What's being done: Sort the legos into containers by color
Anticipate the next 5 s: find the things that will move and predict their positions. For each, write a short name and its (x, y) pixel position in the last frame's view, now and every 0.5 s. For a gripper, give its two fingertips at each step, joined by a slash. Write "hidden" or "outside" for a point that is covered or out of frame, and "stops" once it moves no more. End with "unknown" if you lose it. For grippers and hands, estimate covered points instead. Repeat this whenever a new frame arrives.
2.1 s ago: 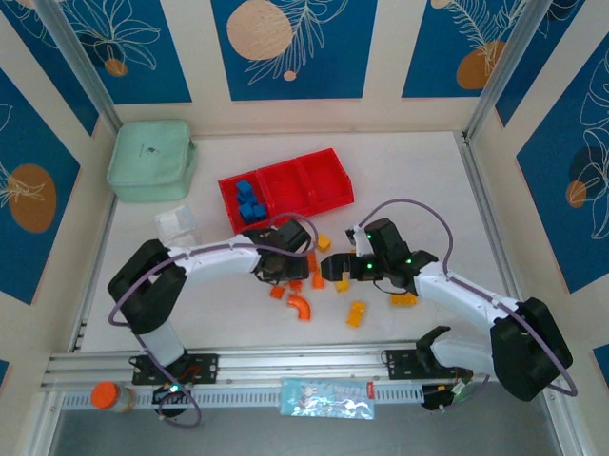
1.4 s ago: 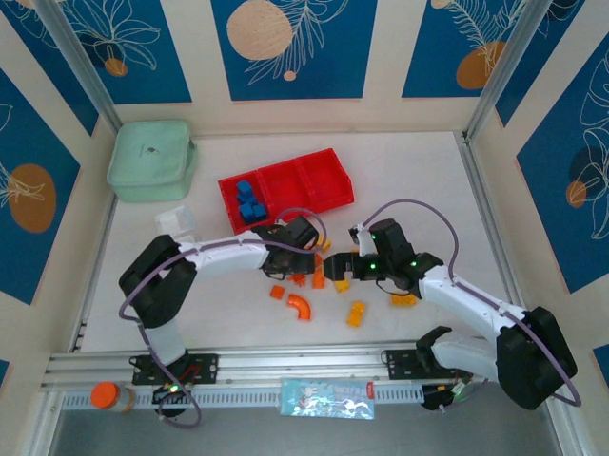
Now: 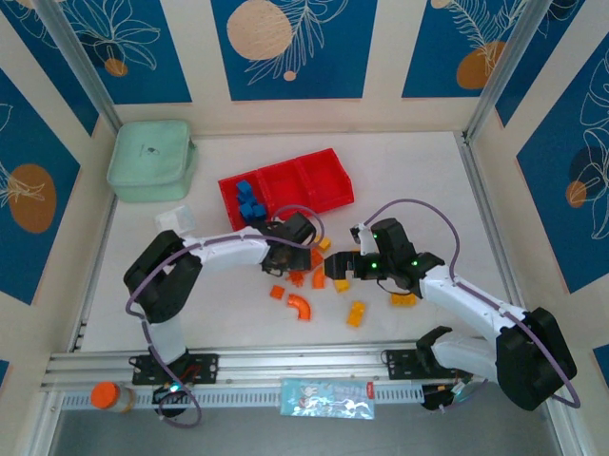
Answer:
orange flower-shaped lego: (297, 276) (287, 279) (283, 273) (287, 235) (290, 202) hidden hidden (284, 189) stops
robot's left gripper: (276, 263)/(301, 262) (270, 270)/(289, 269) (276, 267)/(285, 267) (284, 219)/(294, 218) (278, 191)/(287, 187) (278, 184)/(292, 179) (284, 218)/(305, 215) (294, 255)/(317, 252) (301, 261)/(315, 258) (302, 261)/(310, 260) (298, 251)/(305, 250)
robot's right gripper: (326, 267)/(351, 265) (326, 267)/(351, 266) (327, 266)/(351, 265) (327, 239)/(351, 240) (329, 230)/(353, 233) (332, 229)/(356, 232) (330, 250)/(354, 252) (334, 261)/(360, 262) (337, 258)/(363, 260) stops

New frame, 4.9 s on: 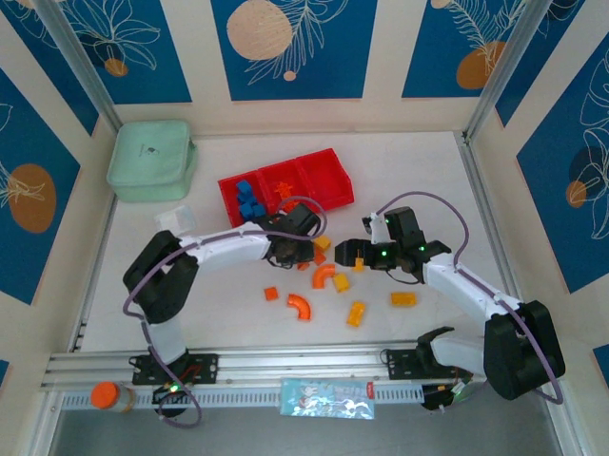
orange lego brick: (303, 261) (300, 234) (297, 207) (295, 191) stops
small square orange lego: (271, 294) (271, 294) (271, 294) (271, 294) (271, 294) (271, 294) (271, 293) (269, 292) (268, 292) hidden (295, 194)
robot's left gripper: (299, 256)/(307, 255) (286, 204)/(294, 201) (287, 180)/(296, 176) (286, 182)/(299, 177) (276, 218)/(294, 214) (259, 272)/(282, 271) (259, 287)/(280, 285) (261, 291)/(276, 289) (262, 288)/(274, 287) (272, 217)/(284, 216) (281, 183)/(292, 183)
robot's right gripper: (336, 256)/(361, 258) (330, 234)/(354, 236) (329, 225)/(353, 227) (331, 222)/(355, 224) (325, 245)/(350, 244) (312, 285)/(337, 278) (311, 283)/(336, 276) (311, 284)/(336, 276) (313, 281)/(339, 274) (325, 245)/(352, 245) (331, 237)/(357, 239)

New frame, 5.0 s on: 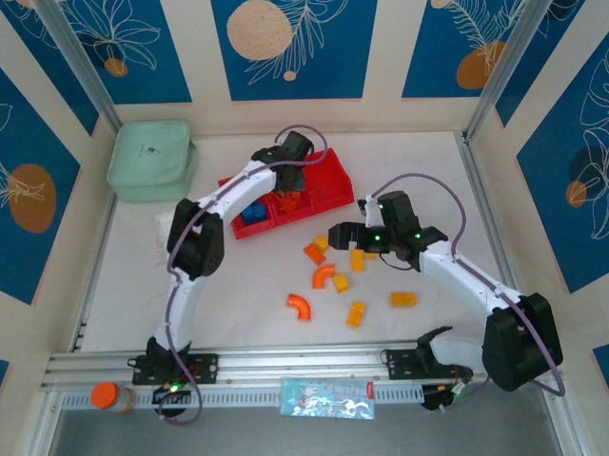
long orange lego brick: (314, 254) (314, 254) (314, 254) (314, 254) (314, 254) (314, 254) hidden hidden (293, 194) hidden (295, 194)
robot's left gripper: (281, 183)/(292, 183) (276, 178)/(293, 178) (258, 208)/(281, 207) (239, 253)/(271, 250) (237, 258)/(268, 254) (238, 259)/(269, 253) (237, 257)/(268, 251) (224, 232)/(256, 225) (220, 228)/(252, 220) (223, 227)/(254, 219) (229, 255)/(259, 249)
robot's right gripper: (331, 237)/(357, 239) (330, 234)/(357, 234) (317, 250)/(346, 243) (308, 261)/(333, 249) (310, 262)/(328, 254) (311, 264)/(323, 259) (305, 253)/(314, 249) (291, 199)/(300, 196) (285, 191)/(298, 186) (294, 206)/(312, 200) (310, 268)/(327, 265)

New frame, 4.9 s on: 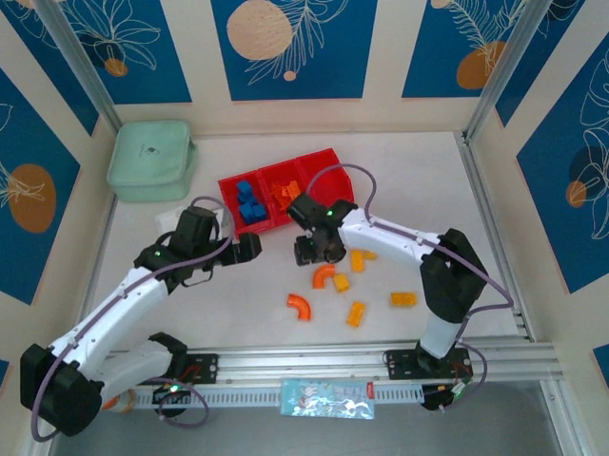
curved orange lego: (323, 275) (323, 275) (323, 275) (322, 275) (322, 276) (317, 263) (298, 215) (290, 196) stops
robot's left gripper: (227, 251)/(257, 245) (239, 264)/(268, 259) (240, 264)/(270, 258) (240, 264)/(270, 259) (240, 264)/(270, 259) (239, 261)/(269, 255) (224, 240)/(255, 232) (219, 236)/(251, 228) (224, 239)/(254, 233) (232, 269)/(261, 261) (230, 273)/(257, 262)
robot's right gripper: (306, 258)/(324, 254) (321, 280)/(332, 279) (321, 281)/(327, 281) (323, 280)/(329, 280) (325, 280)/(329, 280) (323, 269)/(323, 269) (297, 211)/(298, 211) (289, 191)/(296, 189) (294, 221)/(304, 217) (295, 289)/(307, 279) (298, 297)/(310, 287)

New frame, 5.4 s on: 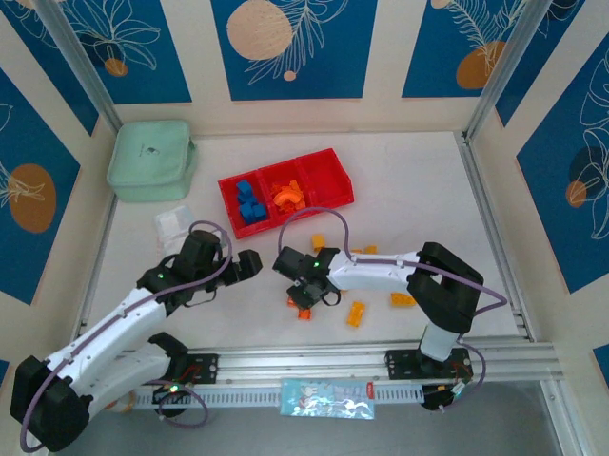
curved orange lego: (300, 306) (298, 304) (296, 296) (287, 229) (283, 193) (280, 185) stops
square yellow lego: (318, 243) (318, 243) (318, 243) (318, 243) (318, 243) (318, 243) (318, 243) (318, 243) (318, 243) (321, 237) (328, 188)
robot's left gripper: (230, 273)/(258, 263) (230, 273)/(258, 263) (230, 273)/(258, 263) (224, 247)/(253, 237) (222, 234)/(253, 224) (226, 232)/(256, 223) (239, 247)/(269, 241) (248, 252)/(277, 245) (247, 251)/(276, 243) (247, 251)/(276, 244) (249, 232)/(278, 226)
robot's right gripper: (304, 298)/(311, 292) (305, 297)/(307, 296) (306, 293)/(306, 293) (299, 225)/(300, 225) (291, 179)/(294, 179) (294, 182)/(307, 179) (317, 231)/(336, 227) (316, 247)/(340, 242) (310, 240)/(325, 237) (315, 232)/(324, 230) (323, 181)/(332, 180)

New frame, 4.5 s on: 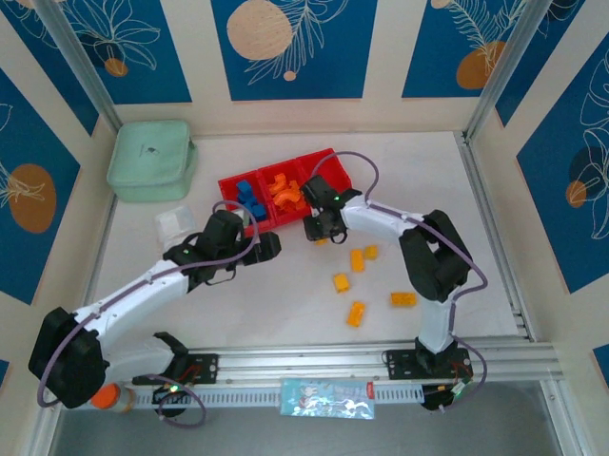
square yellow lego: (321, 237) (328, 188) (324, 187) (319, 187) stops
square yellow lego: (341, 282) (341, 282) (341, 282) (341, 282) (341, 282) (340, 280) (340, 278) (343, 229) (336, 187) (331, 183) (331, 188)
robot's left gripper: (247, 251)/(276, 244) (249, 232)/(278, 226) (247, 226)/(277, 219) (250, 232)/(279, 226) (262, 256)/(290, 252) (261, 260)/(289, 255) (260, 260)/(289, 254) (258, 244)/(286, 238) (248, 228)/(277, 220) stops
robot's right gripper: (315, 232)/(324, 230) (323, 182)/(332, 181) (320, 178)/(334, 176) (330, 197)/(348, 195) (330, 262)/(352, 256) (332, 281)/(352, 275) (336, 280)/(346, 277) (337, 227)/(348, 226) (332, 181)/(343, 181) (327, 174)/(340, 173) (327, 174)/(344, 173)

